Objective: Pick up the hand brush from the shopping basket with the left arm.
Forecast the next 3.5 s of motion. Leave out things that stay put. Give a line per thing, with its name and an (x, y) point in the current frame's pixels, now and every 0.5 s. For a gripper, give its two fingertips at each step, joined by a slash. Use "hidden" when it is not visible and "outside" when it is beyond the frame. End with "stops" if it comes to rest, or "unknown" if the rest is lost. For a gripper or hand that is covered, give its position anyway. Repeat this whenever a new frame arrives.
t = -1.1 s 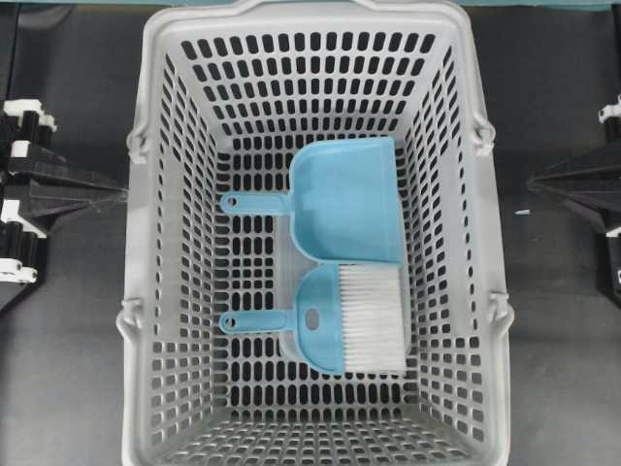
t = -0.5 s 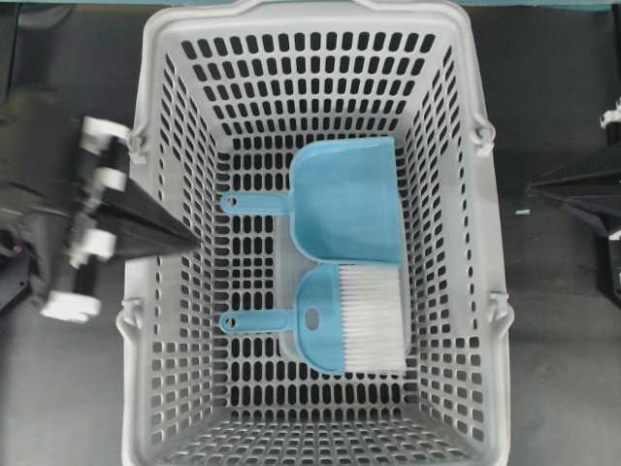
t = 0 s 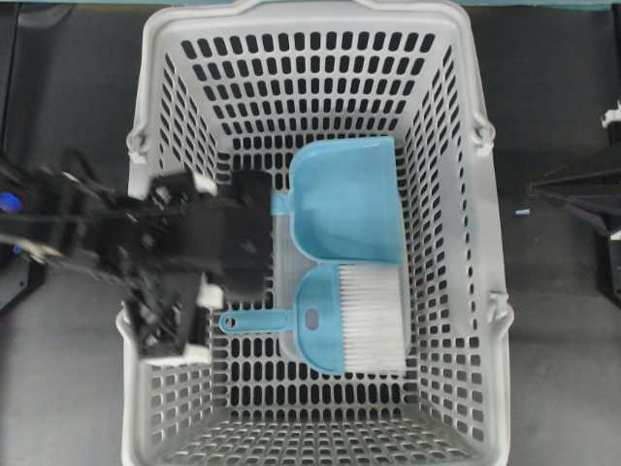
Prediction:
blue hand brush with white bristles: (330, 319) (330, 319) (330, 319) (330, 320) (330, 321) (332, 320) (342, 306) (353, 293)
left gripper: (233, 245)/(223, 300) (244, 238)/(239, 340) (258, 260)/(258, 353) (263, 278)/(263, 346) (267, 297)/(267, 338) (271, 309)/(271, 330) (274, 294)/(275, 318) (277, 280)/(278, 306)
right gripper: (530, 183)/(530, 189) (531, 175)/(533, 197) (522, 158)/(530, 225) stops

